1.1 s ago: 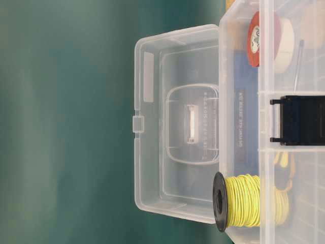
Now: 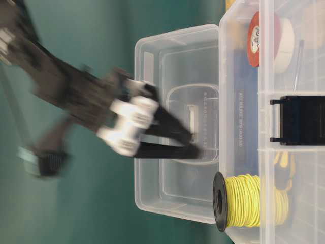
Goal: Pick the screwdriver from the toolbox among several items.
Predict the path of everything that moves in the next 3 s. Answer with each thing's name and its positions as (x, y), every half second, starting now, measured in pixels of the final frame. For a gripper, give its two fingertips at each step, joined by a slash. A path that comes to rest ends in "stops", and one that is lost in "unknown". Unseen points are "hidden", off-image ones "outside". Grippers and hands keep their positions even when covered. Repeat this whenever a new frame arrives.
yellow and black screwdriver: (288, 133) (250, 126) (211, 119) (188, 114) hidden hidden hidden
robot gripper: (200, 154)/(198, 148) (196, 147)/(195, 139) (191, 140)/(192, 130) (189, 136)/(190, 125) outside outside (245, 162)/(246, 157)

